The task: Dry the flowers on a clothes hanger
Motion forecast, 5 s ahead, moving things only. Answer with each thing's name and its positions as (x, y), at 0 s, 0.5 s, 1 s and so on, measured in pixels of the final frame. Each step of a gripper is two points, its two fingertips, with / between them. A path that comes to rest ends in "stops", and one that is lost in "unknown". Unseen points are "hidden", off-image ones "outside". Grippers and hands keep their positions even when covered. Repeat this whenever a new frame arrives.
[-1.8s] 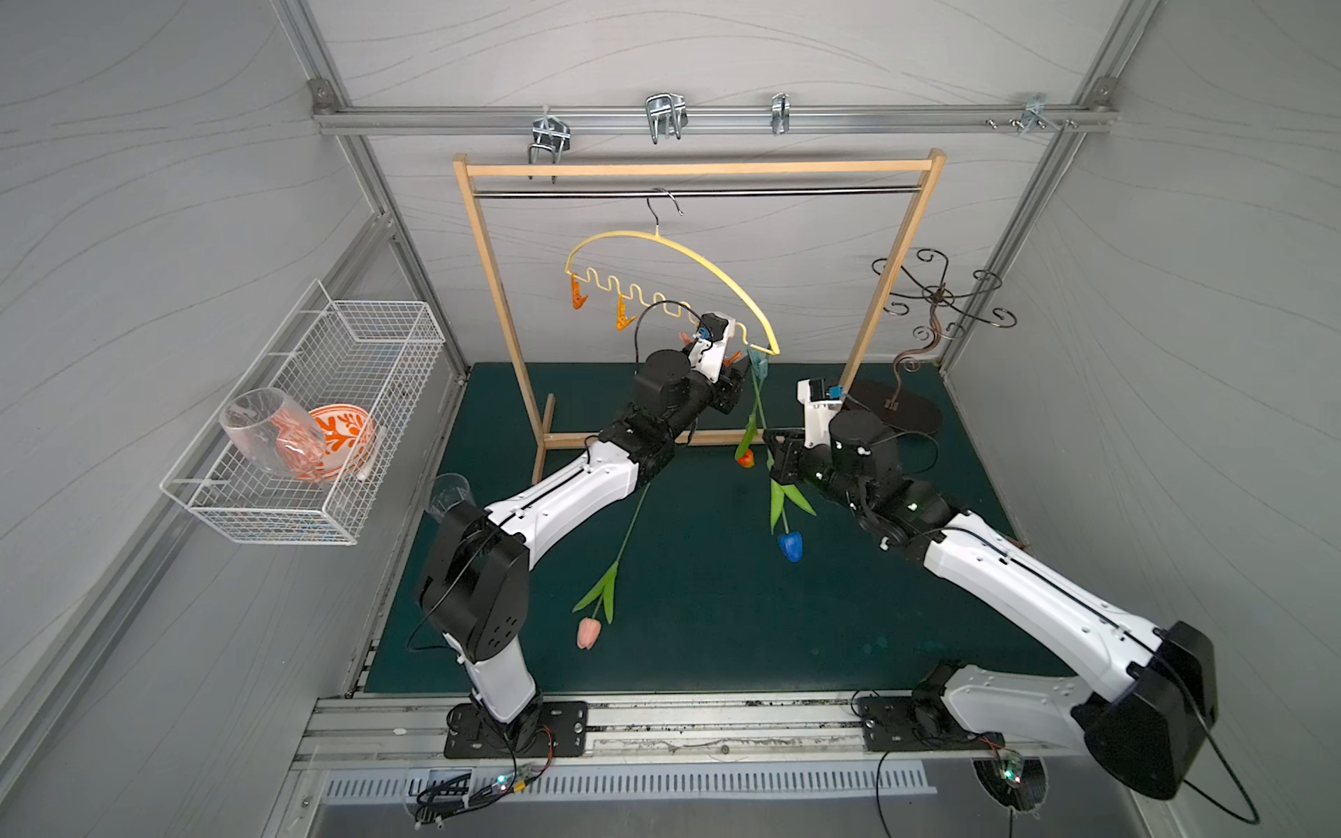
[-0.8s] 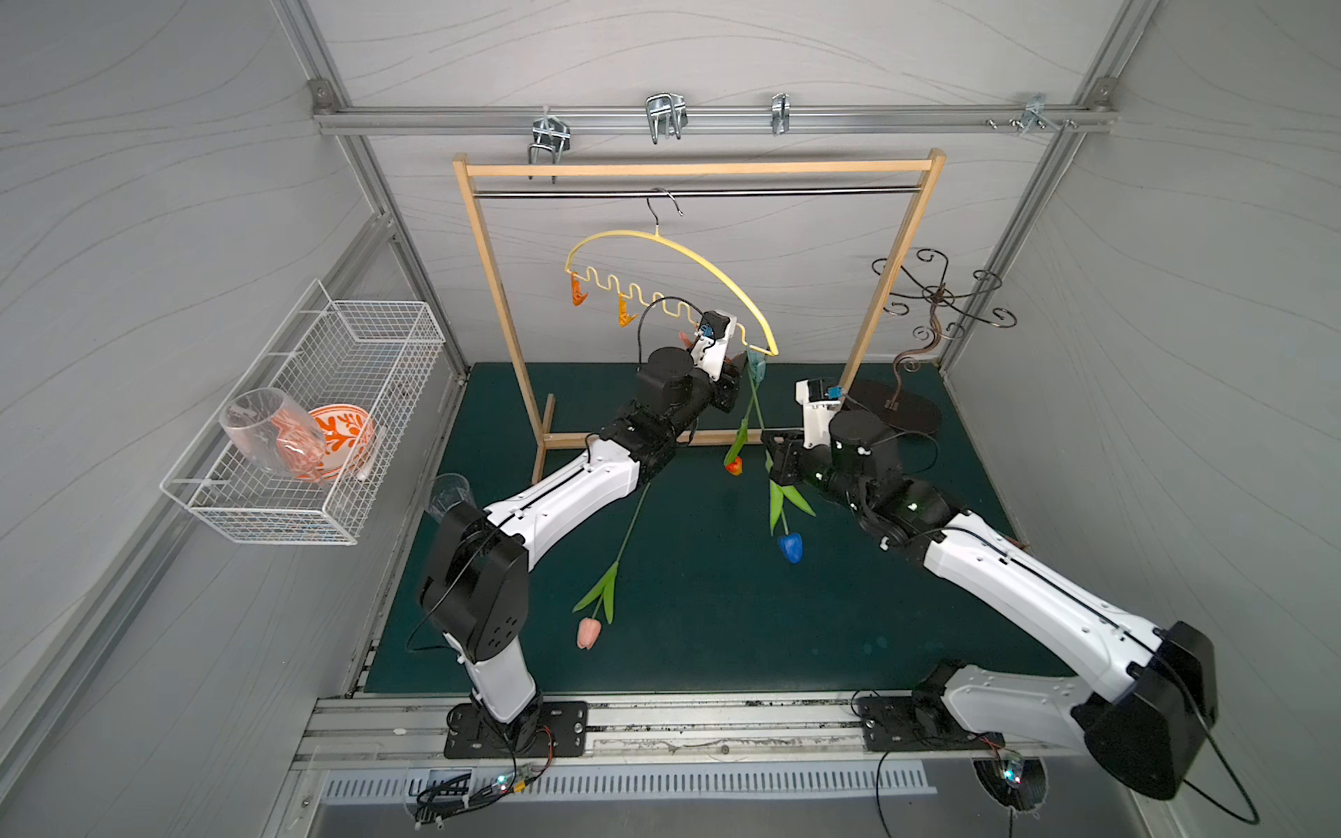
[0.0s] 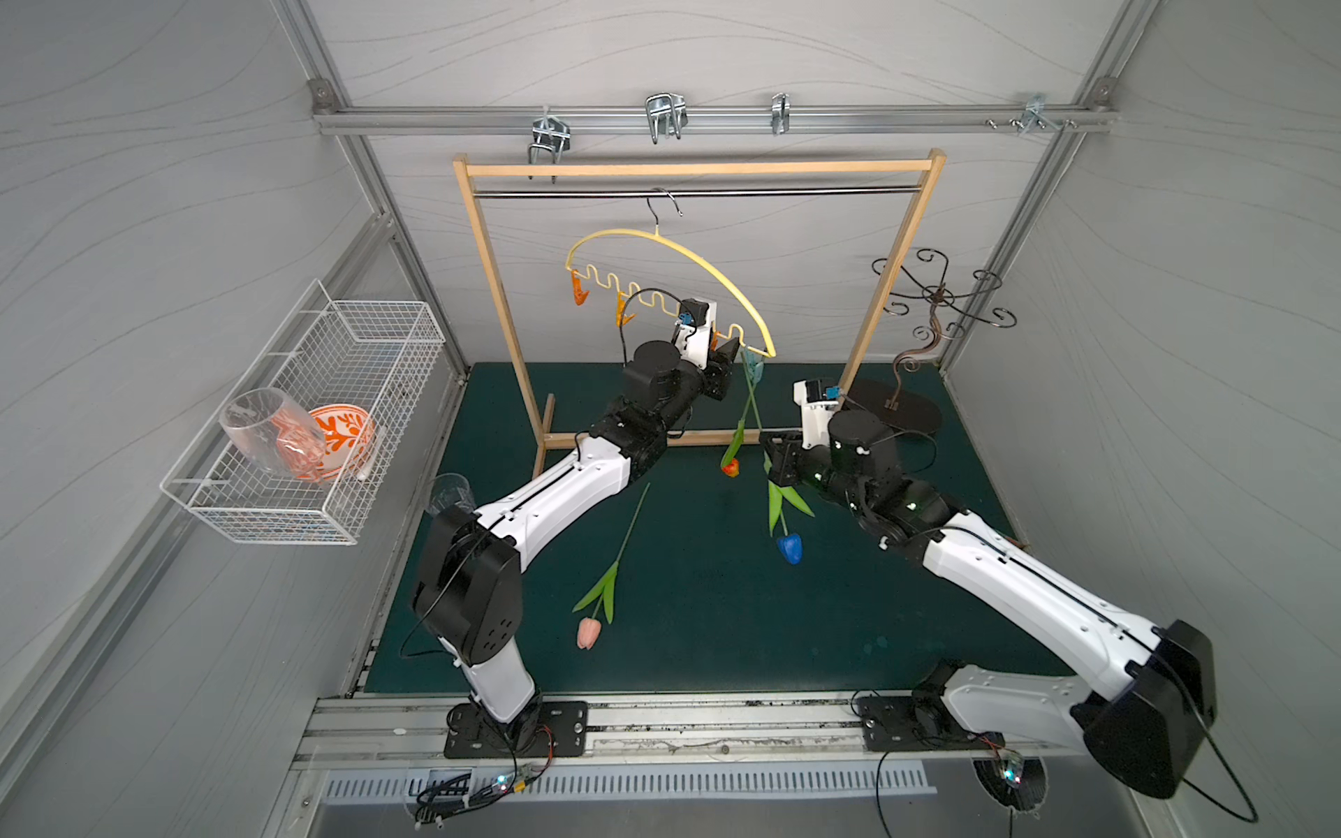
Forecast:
blue tulip: (775, 478) (775, 478) (775, 478) (775, 478) (774, 478) (771, 480) (766, 474) (748, 468) (738, 466) stops
right gripper: (761, 444)/(767, 438) (761, 444)/(767, 438) (761, 444)/(767, 438) (761, 444)/(767, 438) (759, 445)/(765, 439) (756, 446)/(763, 440) (753, 441)/(759, 434) (739, 438)/(744, 432) (730, 437)/(734, 430) (722, 435)/(726, 429) (720, 430)/(724, 423)

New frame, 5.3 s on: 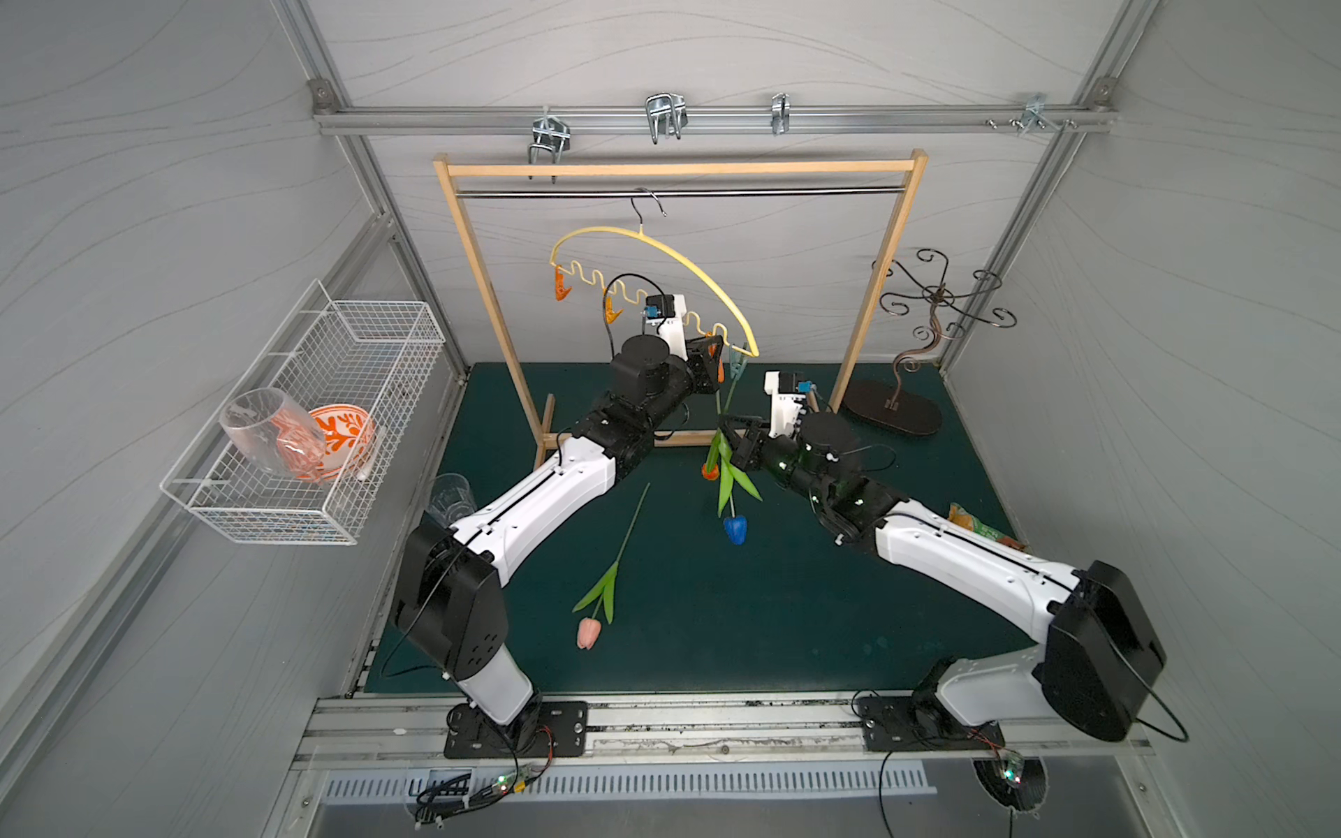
blue tulip: (727, 459) (725, 455) (725, 457) (725, 457) (687, 404) (694, 420) (670, 436) (666, 413) (652, 429) (643, 416) (624, 421)
orange tulip: (719, 436) (721, 429) (719, 434) (717, 438) (721, 440) (712, 456) (689, 465) (677, 425) (650, 448) (630, 436) (606, 446)
left gripper: (708, 337)/(723, 341) (704, 337)/(719, 341) (704, 339)/(721, 341) (702, 344)/(721, 346) (702, 344)/(721, 348) (686, 359)/(703, 363) (608, 400)/(620, 423) (562, 524)/(576, 538) (539, 526)/(553, 545) (535, 542)/(548, 557) (534, 545)/(547, 559)
right gripper: (719, 425)/(723, 419) (714, 423)/(719, 417) (714, 423)/(719, 417) (714, 425)/(719, 417) (710, 429)/(721, 417) (721, 426)/(730, 412) (738, 436)/(750, 425) (652, 541)/(660, 524) (616, 551)/(631, 547) (611, 554)/(625, 556) (616, 557)/(622, 559)

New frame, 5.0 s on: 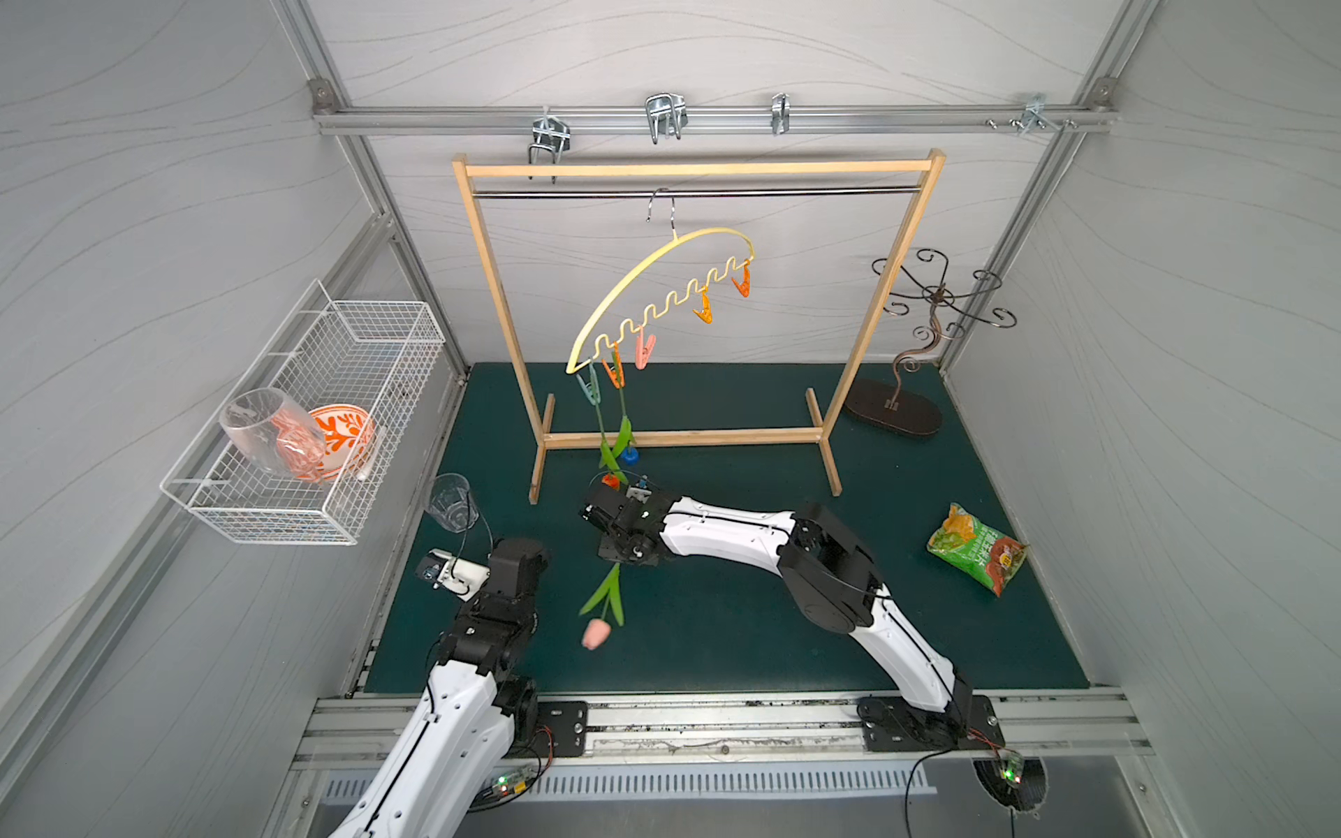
blue tulip: (624, 421) (622, 394) (620, 415) (640, 423) (661, 430) (691, 427) (717, 423) stops
orange tulip: (606, 446) (599, 413) (601, 432) (630, 442) (660, 453) (708, 457) (733, 444) (707, 446) stops
pink tulip: (612, 578) (656, 582) (627, 589) (644, 545) (666, 504) (691, 473) (714, 461) stops
left gripper: (534, 545)/(547, 559) (534, 541)/(547, 557) (534, 534)/(551, 549) (552, 495)/(570, 509) (571, 453)/(590, 466) (597, 398)/(612, 419) (679, 344)/(687, 354) (677, 342)/(687, 353) (676, 335)/(684, 345) (684, 333)/(692, 343) (687, 329)/(696, 339)
right gripper: (616, 557)/(622, 559) (654, 564)/(660, 564) (618, 570)/(622, 564) (637, 523)/(642, 516) (663, 478)/(667, 470) (687, 446)/(694, 440) (710, 436)/(717, 429) stops

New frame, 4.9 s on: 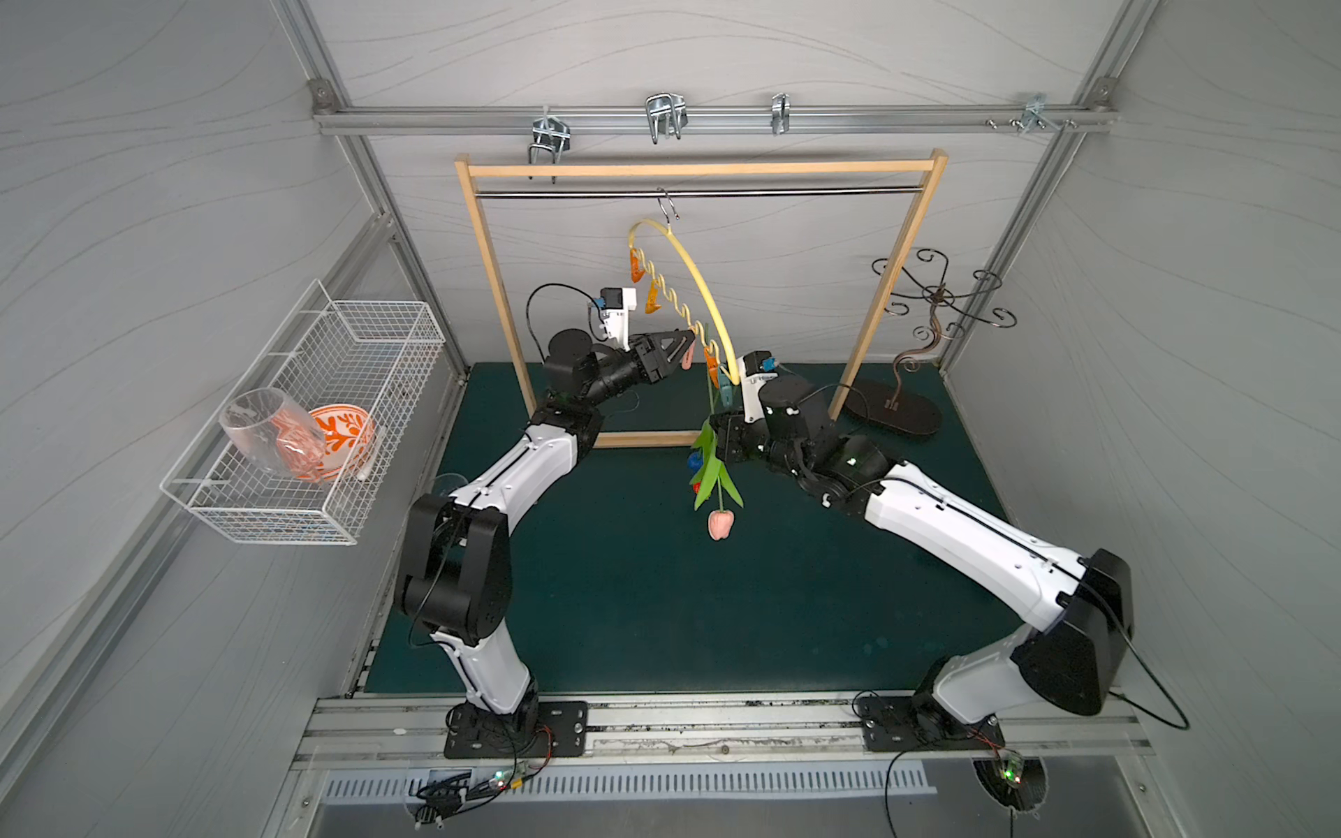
yellow clothes hanger with pegs: (685, 300) (680, 300) (675, 301) (668, 301) (662, 300) (657, 296) (647, 291) stops
blue tulip: (704, 425) (706, 424) (706, 424) (708, 422) (710, 421) (697, 418) (683, 410) (675, 414) stops
orange tulip: (708, 448) (709, 445) (710, 446) (713, 447) (717, 448) (704, 440) (689, 430) (679, 430) (676, 425) (681, 425) (673, 433)
pink tulip: (714, 455) (715, 454) (716, 453) (716, 453) (715, 454) (708, 453) (698, 452) (691, 448) (681, 437) (673, 427) (668, 425)
right gripper: (710, 425)/(717, 419) (710, 424)/(717, 418) (710, 424)/(717, 417) (710, 424)/(716, 418) (709, 425)/(715, 419) (702, 425)/(708, 419) (694, 429)/(700, 423) (687, 425)/(693, 418) (679, 414)/(685, 408) stops

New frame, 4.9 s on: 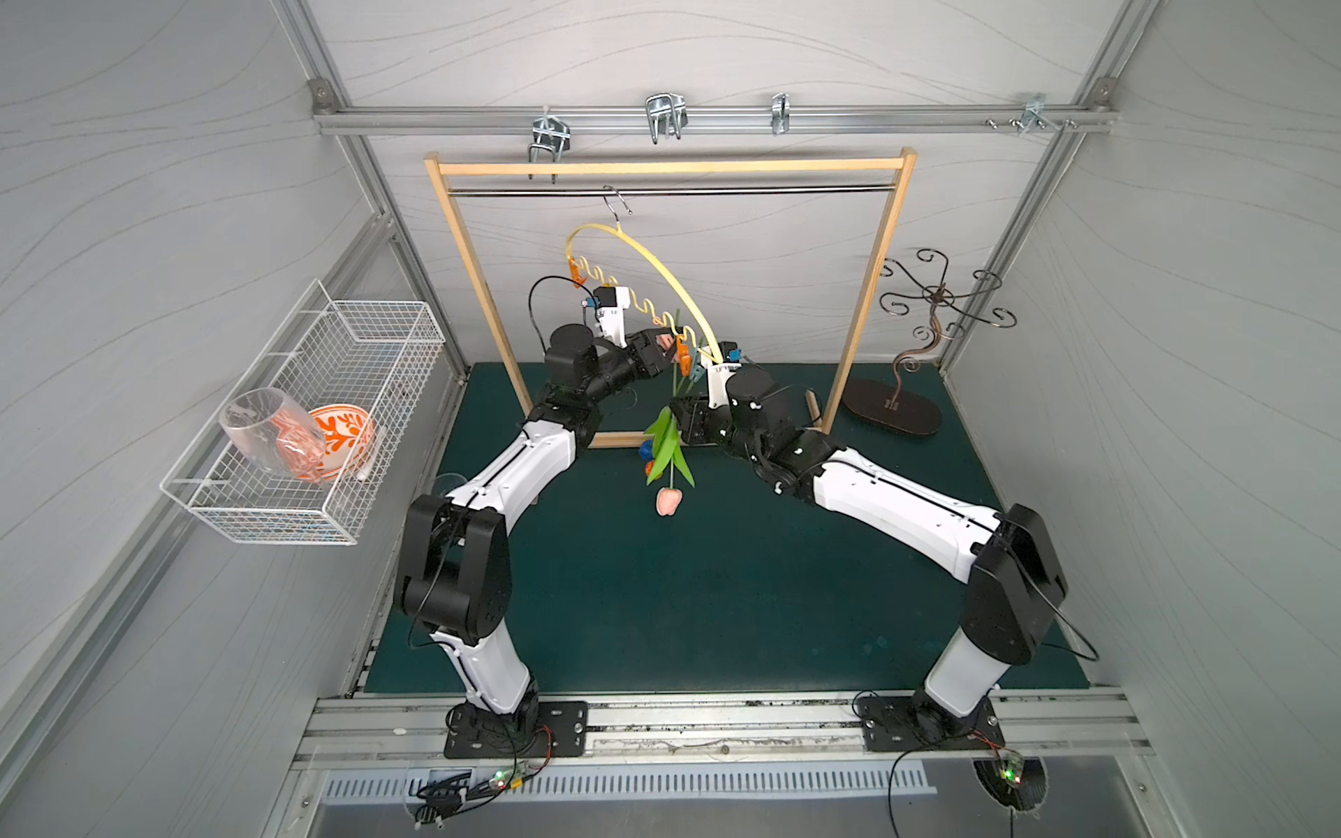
blue tulip: (666, 415) (670, 421) (679, 424) (658, 423) (646, 431) (634, 430) (621, 423) (612, 419) (606, 415) (600, 411) (603, 404)
orange tulip: (670, 432) (679, 438) (693, 446) (671, 439) (659, 451) (640, 453) (616, 449) (604, 443) (592, 429) stops
pink tulip: (670, 427) (663, 420) (661, 407) (654, 401) (648, 404) (638, 399) (632, 395) (635, 394) (631, 390) stops
left gripper: (670, 327)/(679, 341) (670, 333)/(680, 349) (668, 350)/(677, 368) (636, 383)/(648, 405) (593, 442)/(609, 472) (570, 474)/(589, 502) (562, 486)/(581, 504) (558, 497)/(577, 511) (561, 491)/(580, 504) stops
right gripper: (668, 406)/(677, 398) (677, 415)/(684, 403) (688, 424)/(696, 410) (720, 428)/(730, 414) (771, 458)/(776, 441) (817, 479)/(822, 462) (848, 488)/(857, 472) (851, 497)/(861, 481) (841, 498)/(851, 481) stops

